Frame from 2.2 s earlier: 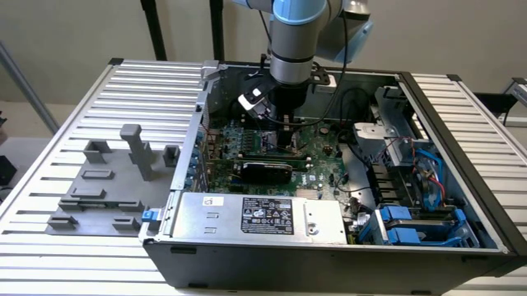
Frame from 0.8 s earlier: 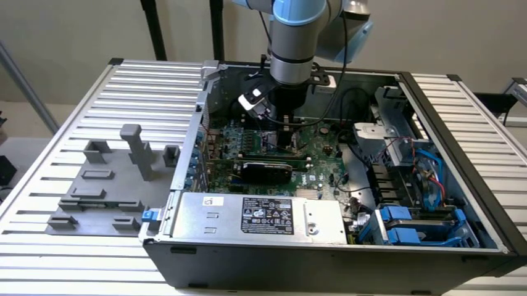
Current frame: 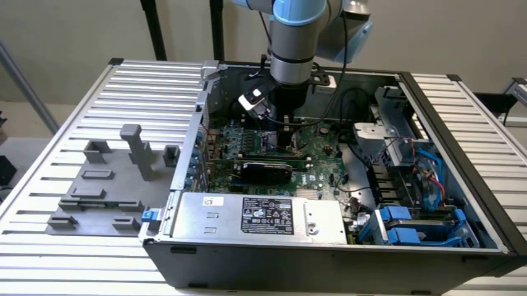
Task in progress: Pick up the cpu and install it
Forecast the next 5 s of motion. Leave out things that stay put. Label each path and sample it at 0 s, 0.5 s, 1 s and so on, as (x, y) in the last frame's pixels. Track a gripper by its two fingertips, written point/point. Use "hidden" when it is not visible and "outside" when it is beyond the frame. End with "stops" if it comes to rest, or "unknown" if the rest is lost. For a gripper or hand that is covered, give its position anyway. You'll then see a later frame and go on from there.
gripper: (281, 150)/(280, 137) (281, 150)/(280, 137) (281, 151)/(280, 137) (281, 151)/(280, 136) (281, 151)/(280, 135) (281, 149)/(280, 133) (281, 146)/(281, 133) (281, 142)/(281, 136) stops

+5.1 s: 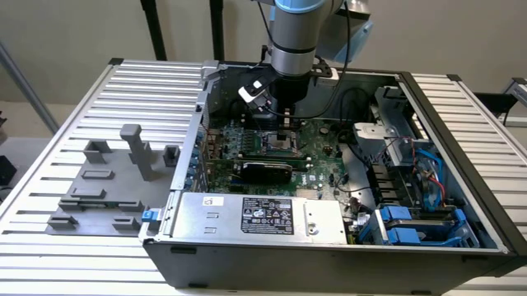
gripper: (281, 139)/(281, 139) (281, 139)/(281, 139) (281, 139)/(281, 139) (282, 139)/(282, 138) (289, 136)/(289, 135) (297, 132)/(297, 132) (304, 129)/(304, 128) (314, 126)/(314, 126) (324, 126)/(324, 125) (327, 128)/(327, 127) (327, 131)/(326, 131)

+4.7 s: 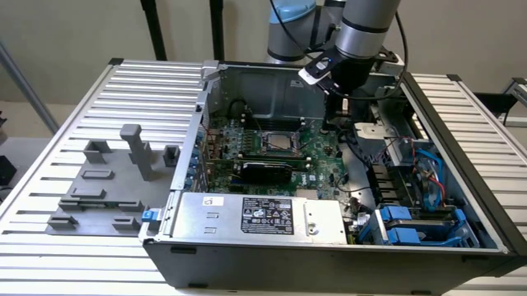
metal CPU socket load plate: (306, 136) (306, 136) (306, 136) (302, 134) (298, 132) (291, 132) (284, 138) (279, 142) stops
gripper: (327, 129)/(327, 129) (326, 132)/(326, 132) (322, 133)/(322, 132) (316, 132)/(316, 132) (309, 132)/(309, 132) (300, 131)/(300, 131) (291, 131)/(291, 131) (280, 131)/(280, 130) (269, 130)/(269, 130) (261, 130)/(261, 130) (260, 130)/(260, 130)

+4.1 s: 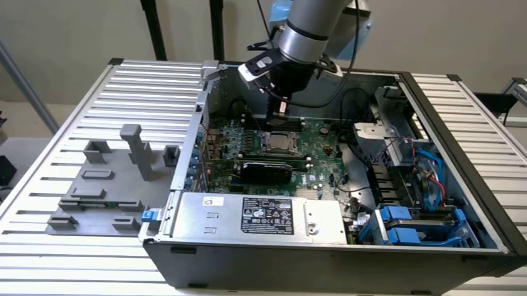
gripper: (267, 130)/(267, 130) (260, 130)/(260, 130) (260, 130)/(260, 130) (260, 130)/(260, 130) (260, 130)/(260, 130) (258, 131)/(258, 130) (248, 131)/(248, 130) (243, 130)/(243, 130) (241, 128)/(241, 128) stops

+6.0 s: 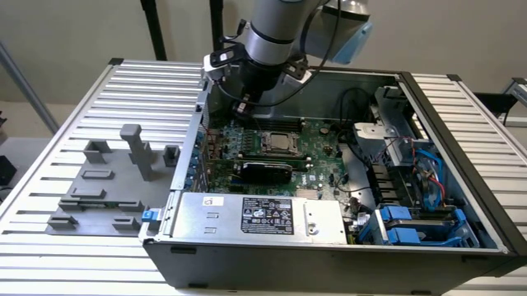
gripper: (242, 123)/(243, 123) (242, 121)/(242, 121) (241, 118)/(241, 118) (241, 115)/(241, 115) (241, 113)/(241, 113) (241, 112)/(241, 112) (241, 113)/(241, 113) (242, 111)/(242, 111) (243, 110)/(243, 109) (247, 108)/(247, 108) (254, 108)/(254, 108)

